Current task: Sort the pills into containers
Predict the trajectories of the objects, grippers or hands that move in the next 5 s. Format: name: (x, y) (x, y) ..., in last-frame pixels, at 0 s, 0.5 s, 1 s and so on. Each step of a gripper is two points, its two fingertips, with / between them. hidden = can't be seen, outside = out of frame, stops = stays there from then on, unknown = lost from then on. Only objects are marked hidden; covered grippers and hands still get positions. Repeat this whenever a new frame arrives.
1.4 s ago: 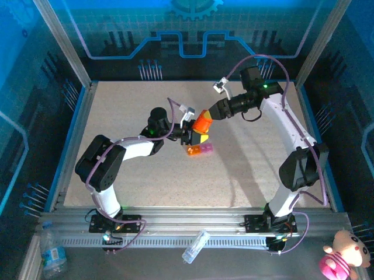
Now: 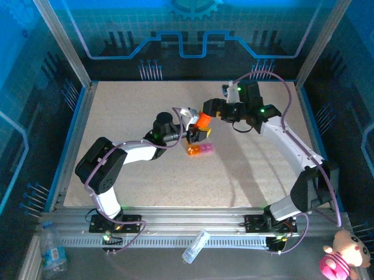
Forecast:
orange pill bottle: (203, 120) (201, 113) (203, 112) (203, 112) (202, 115) (201, 118) stops
robot's right gripper: (202, 109)/(213, 113) (219, 94)/(228, 94) (205, 101)/(213, 96) (204, 105)/(208, 102) (204, 108)/(208, 107) (200, 111)/(206, 111) (199, 108)/(208, 109) (208, 105)/(216, 99) (201, 113)/(207, 107) (201, 115)/(207, 114) (204, 109)/(215, 110)

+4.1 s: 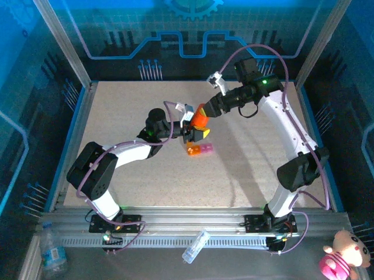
robot's right gripper: (201, 112)/(206, 108) (200, 115)/(206, 114) (208, 107)/(219, 107) (203, 106)/(212, 101) (202, 111)/(208, 107) (202, 113)/(208, 110) (201, 111)/(211, 112) (211, 100)/(222, 95) (200, 110)/(209, 105) (200, 111)/(206, 108) (200, 112)/(205, 108)

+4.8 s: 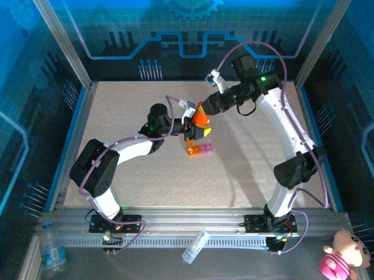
orange pill bottle: (201, 114) (210, 119) (219, 124) (228, 129) (237, 131) stops
robot's left gripper: (209, 122)/(210, 129) (208, 126)/(210, 133) (204, 124)/(209, 138) (193, 117)/(203, 130) (181, 113)/(196, 122) (177, 114)/(194, 122) (173, 110)/(190, 117) (178, 112)/(178, 112) (178, 122)/(178, 122) (180, 126)/(180, 126) (182, 129)/(182, 129)
robot's right gripper: (200, 111)/(206, 108) (202, 114)/(208, 112) (213, 118)/(220, 117) (227, 123)/(235, 122) (234, 126)/(243, 125) (232, 127)/(246, 127) (218, 105)/(232, 103) (198, 138)/(209, 135) (201, 143)/(213, 141) (203, 146)/(214, 144) (204, 148)/(215, 146)

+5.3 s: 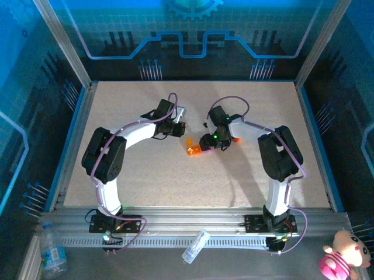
robot's left gripper: (183, 131)/(183, 131) (184, 137)/(184, 137) (186, 138)/(186, 138) (190, 142)/(190, 142) (191, 145)/(191, 145) (191, 149)/(191, 149) (191, 150)/(191, 150) (192, 152)/(192, 152) (191, 151)/(191, 151) (190, 147)/(190, 147) (189, 142)/(189, 142)

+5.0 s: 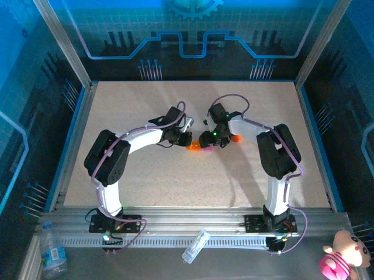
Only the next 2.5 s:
robot's left gripper: (189, 142)/(189, 142) (174, 111)/(182, 113) (134, 105)/(156, 108) (115, 130)/(136, 128) (118, 134)/(138, 133) (124, 130)/(143, 131)
robot's right gripper: (203, 146)/(213, 144) (205, 118)/(217, 117) (240, 107)/(260, 108) (253, 121)/(274, 123) (252, 134)/(273, 135) (245, 134)/(265, 133)

